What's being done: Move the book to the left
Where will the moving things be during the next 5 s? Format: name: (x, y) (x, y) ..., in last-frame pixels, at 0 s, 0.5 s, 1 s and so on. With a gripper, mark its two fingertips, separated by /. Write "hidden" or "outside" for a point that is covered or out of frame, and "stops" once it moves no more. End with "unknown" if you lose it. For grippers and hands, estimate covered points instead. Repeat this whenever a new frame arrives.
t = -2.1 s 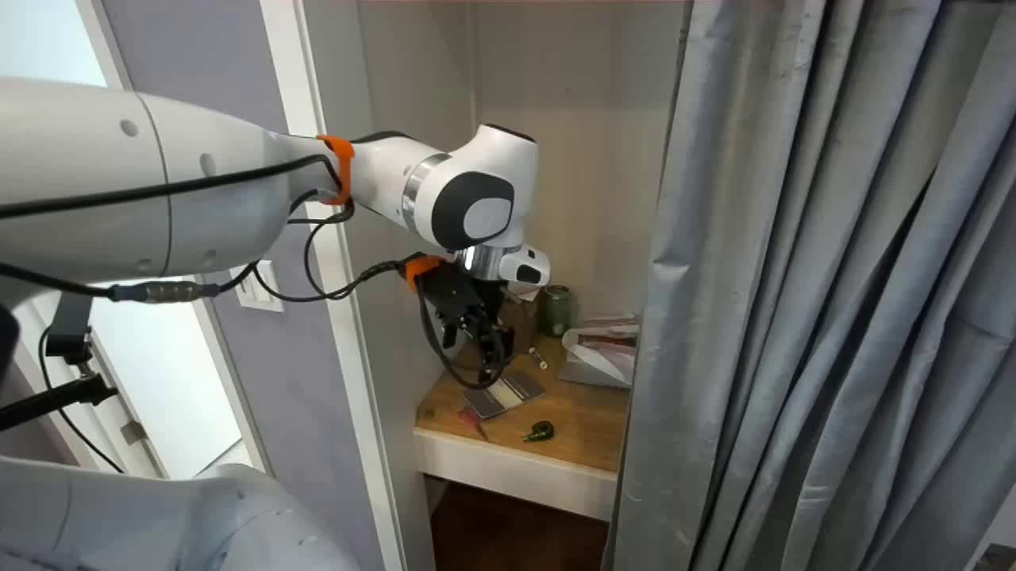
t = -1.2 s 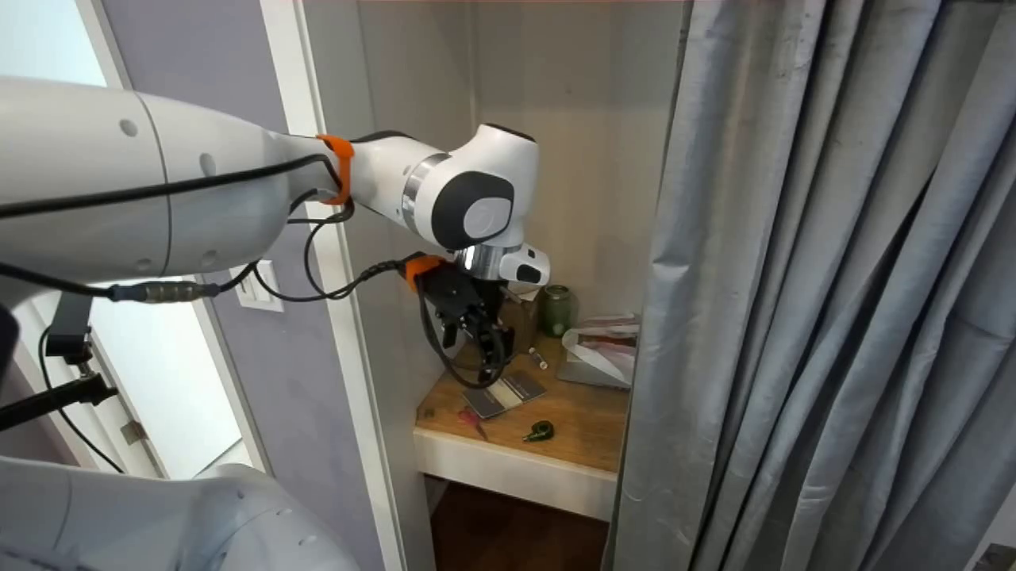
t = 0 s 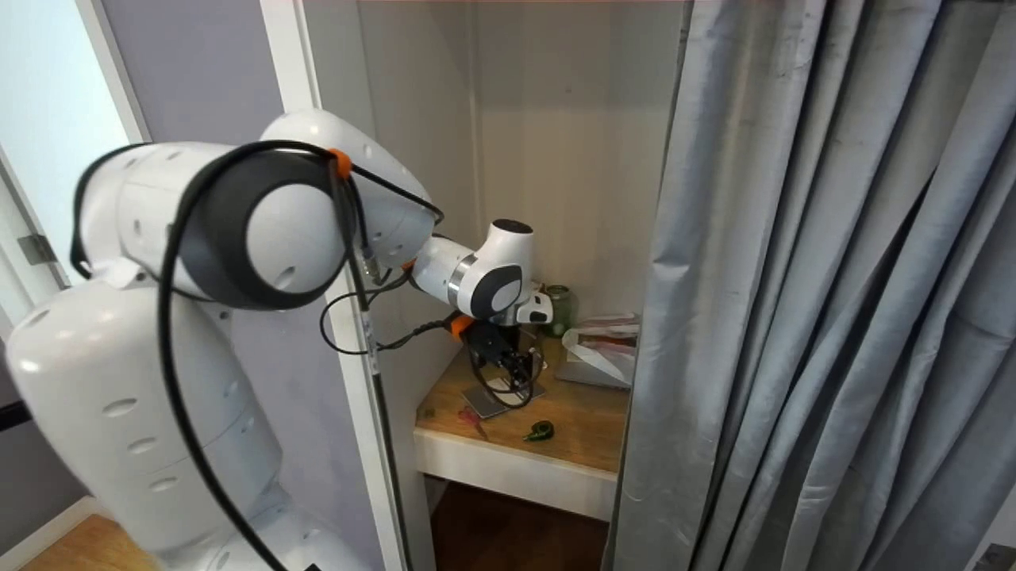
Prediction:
grey striped book: (503, 393) (503, 393) (503, 393) (503, 393) (503, 393) (503, 393) (503, 393) (500, 393) (494, 393) (487, 393) (482, 392)
gripper: (514, 388)/(485, 366) (523, 391)/(499, 369) (524, 390)/(500, 368) (537, 396)/(516, 378) (538, 398)/(531, 392) (543, 401)/(543, 401) (541, 396)/(540, 395) (532, 391)/(532, 391) (516, 386)/(516, 386) (517, 388)/(517, 387) (504, 405)/(504, 405)

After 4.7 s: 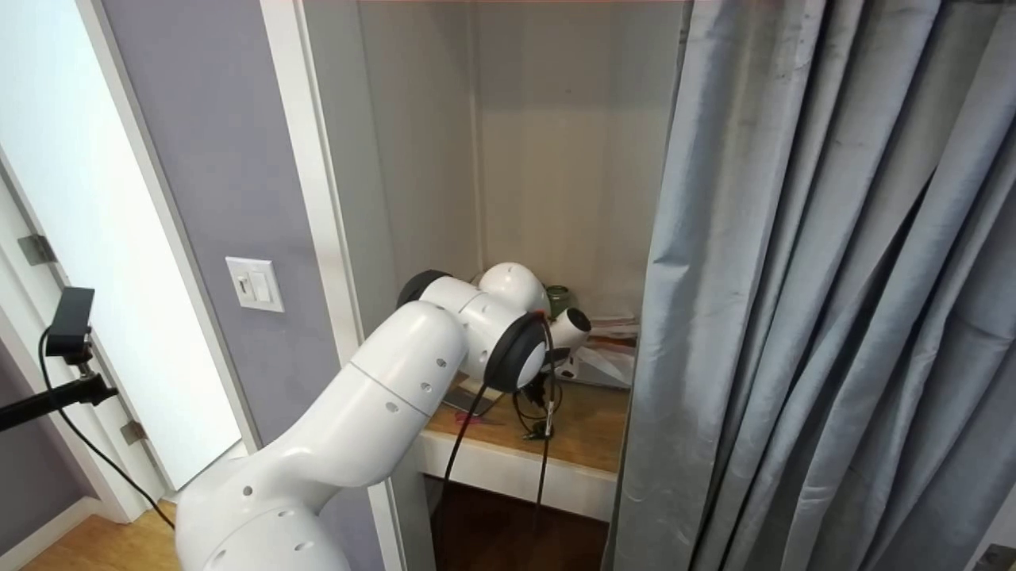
grey striped book: (484, 392) (481, 392) (479, 392) (478, 391) (475, 387) (470, 382) stops
gripper: (518, 391)/(518, 391) (499, 411)/(499, 410) (496, 413)/(496, 413) (496, 406)/(496, 406) (496, 395)/(496, 394) (494, 381)/(494, 381) (494, 379)/(494, 378) (493, 381)/(493, 381) (488, 390)/(488, 390) stops

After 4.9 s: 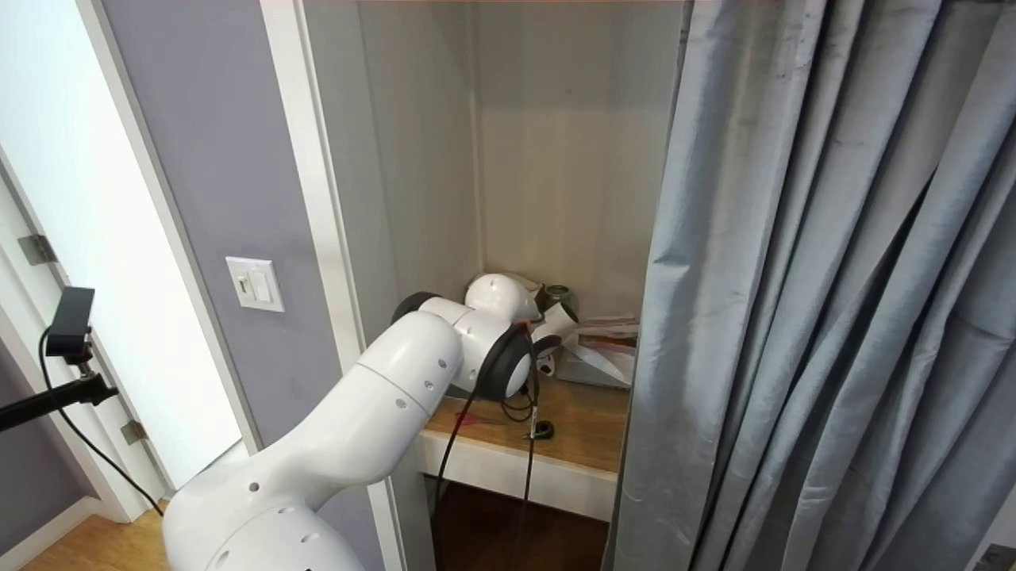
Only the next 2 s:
gripper: (485, 392)/(485, 392) (506, 380)/(505, 379) (499, 365)/(497, 364) (504, 349)/(484, 344) (515, 342)/(480, 342)

